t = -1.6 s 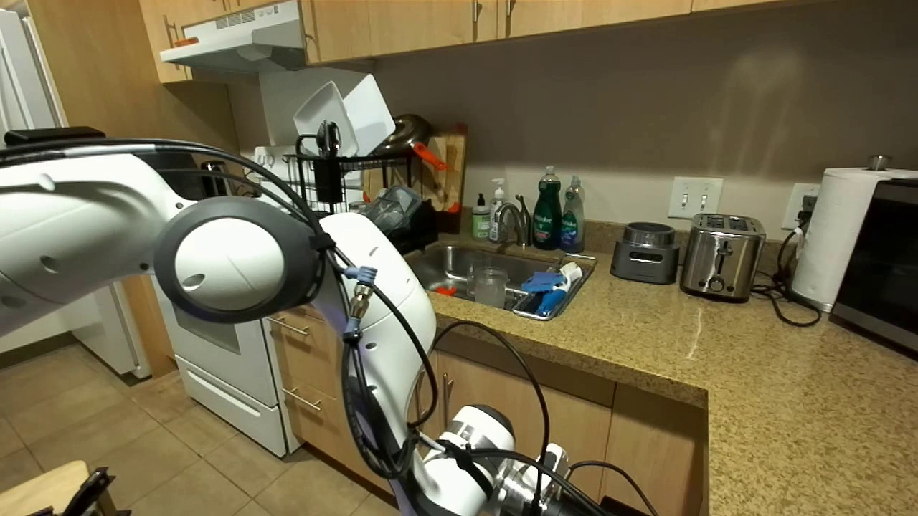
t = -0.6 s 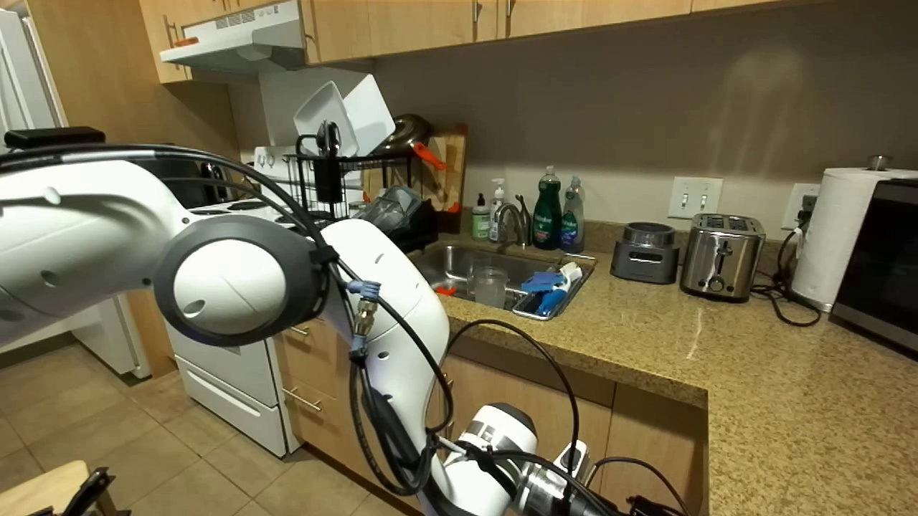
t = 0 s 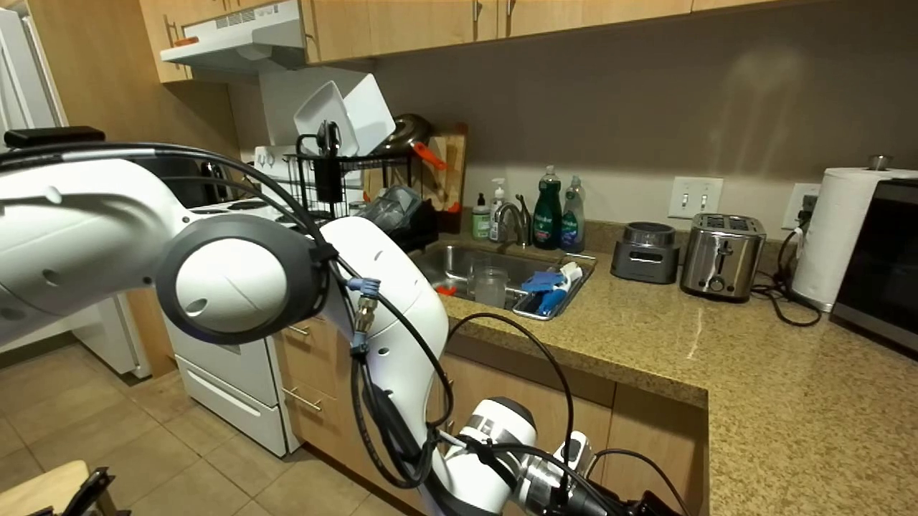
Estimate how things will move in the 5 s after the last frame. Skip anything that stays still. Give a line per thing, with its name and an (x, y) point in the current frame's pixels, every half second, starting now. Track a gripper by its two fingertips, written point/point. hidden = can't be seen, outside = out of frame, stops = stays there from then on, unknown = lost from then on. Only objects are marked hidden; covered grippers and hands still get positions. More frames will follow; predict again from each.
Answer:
gripper: outside outside outside outside (628, 499)/(627, 507) (630, 510)/outside outside outside outside outside outside

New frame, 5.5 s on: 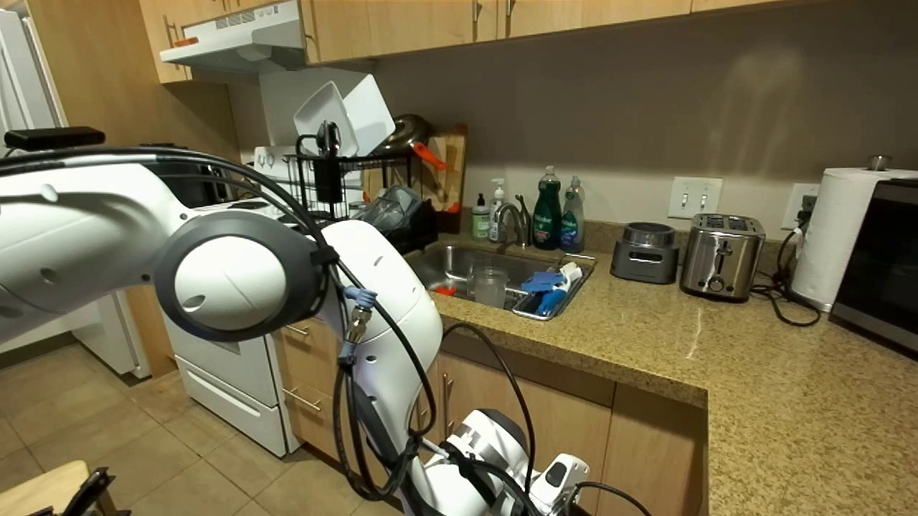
wooden cutlery drawer: hidden hidden hidden hidden (656, 487) (634, 485) (612, 483) (597, 481) (588, 479) stops
gripper: outside outside outside outside outside outside (504, 467)/(503, 489) (509, 435)/(501, 467) (510, 433)/(484, 452) (497, 422)/(459, 430) (519, 441)/(472, 441)

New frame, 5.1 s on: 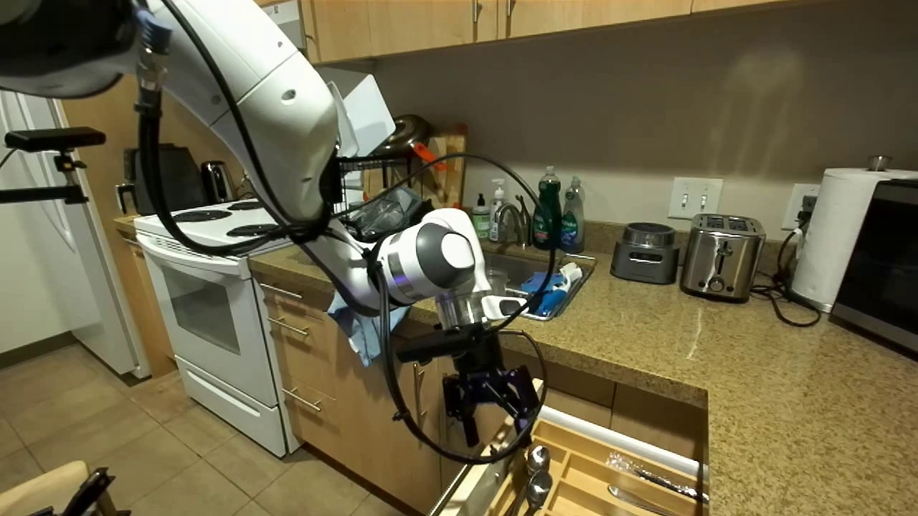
wooden cutlery drawer: (587, 479) (587, 479) (587, 479) (587, 479) (584, 479) (577, 478) (569, 476) (555, 474) (547, 472) stops
gripper: (525, 445)/(477, 445) (521, 463)/(472, 451) (507, 458)/(459, 438) (501, 459)/(455, 436) (494, 462)/(448, 440) (486, 453)/(440, 432) (478, 446)/(433, 428) (462, 442)/(415, 426) (446, 442)/(400, 426) (446, 442)/(399, 427) (474, 427)/(429, 421)

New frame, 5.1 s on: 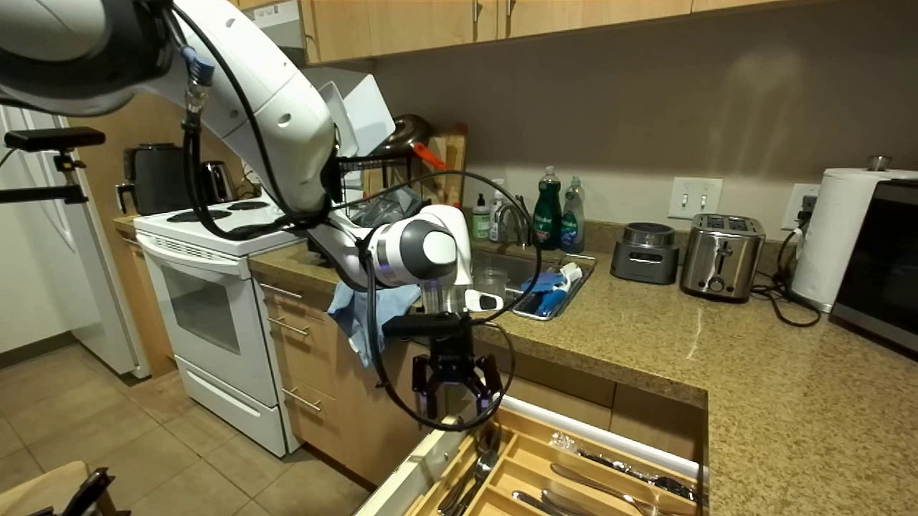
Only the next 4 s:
gripper: (480, 423)/(435, 419) (494, 398)/(452, 403) (486, 360)/(444, 367) (457, 335)/(413, 345) (417, 320)/(372, 330) (370, 315)/(322, 322) (330, 316)/(281, 317) (328, 330)/(281, 329) (328, 330)/(282, 329)

